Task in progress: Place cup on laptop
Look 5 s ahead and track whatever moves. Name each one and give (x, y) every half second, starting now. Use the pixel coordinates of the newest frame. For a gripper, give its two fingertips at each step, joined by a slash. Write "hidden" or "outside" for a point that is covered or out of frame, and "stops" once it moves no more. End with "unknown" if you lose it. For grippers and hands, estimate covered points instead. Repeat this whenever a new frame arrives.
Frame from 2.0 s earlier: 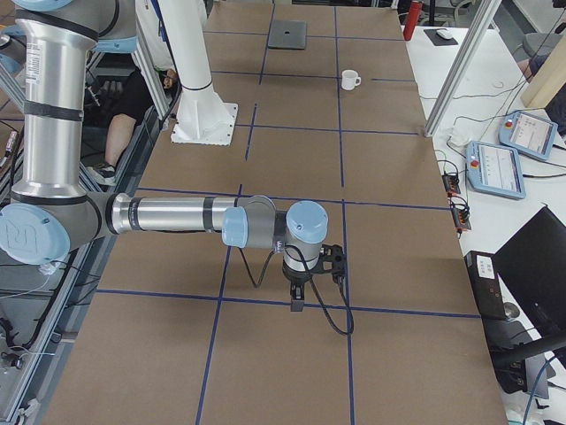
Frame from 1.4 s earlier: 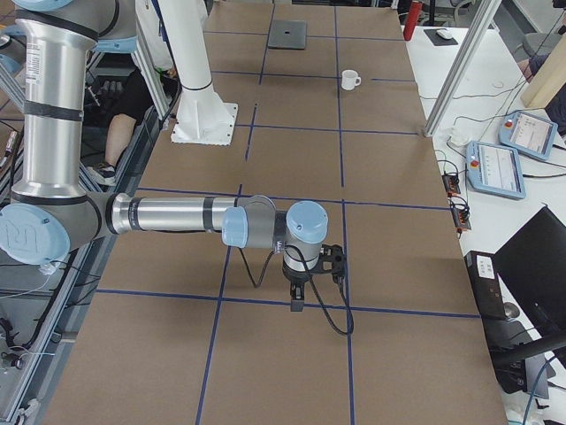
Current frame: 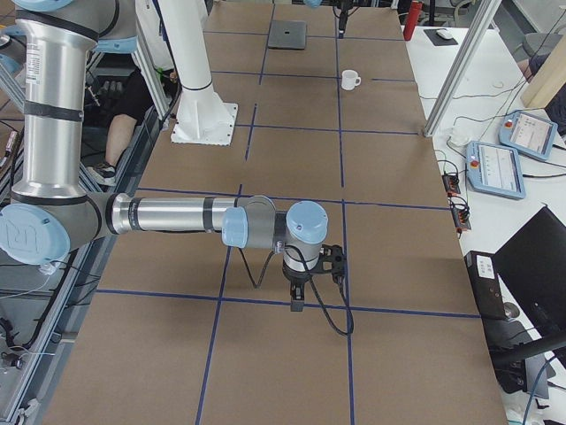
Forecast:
white cup: (350, 80) (350, 80) (350, 80) (349, 80) (349, 80) (334, 64) (317, 44) (300, 25) (293, 24) stops
right gripper: (341, 38)/(341, 35) (355, 52)/(355, 49) (357, 63)/(357, 60) (357, 73)/(357, 70) (358, 83)/(358, 80) (344, 69)/(344, 67) (326, 50)/(326, 47) (309, 30)/(309, 28) (302, 29)/(302, 27) stops

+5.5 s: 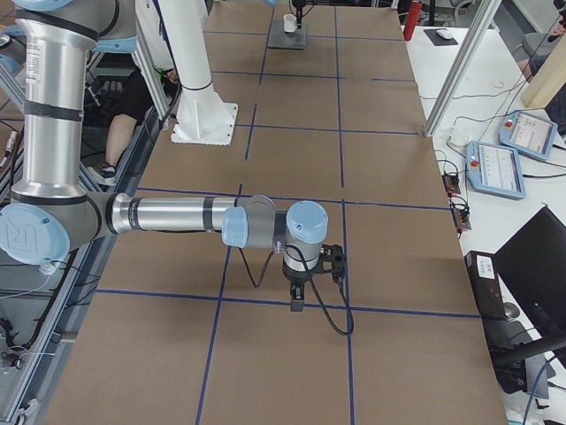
right gripper: (299, 28)/(299, 27) (299, 31)/(299, 27) (302, 18)/(302, 14) (303, 10)/(303, 6) outside outside outside outside outside outside outside

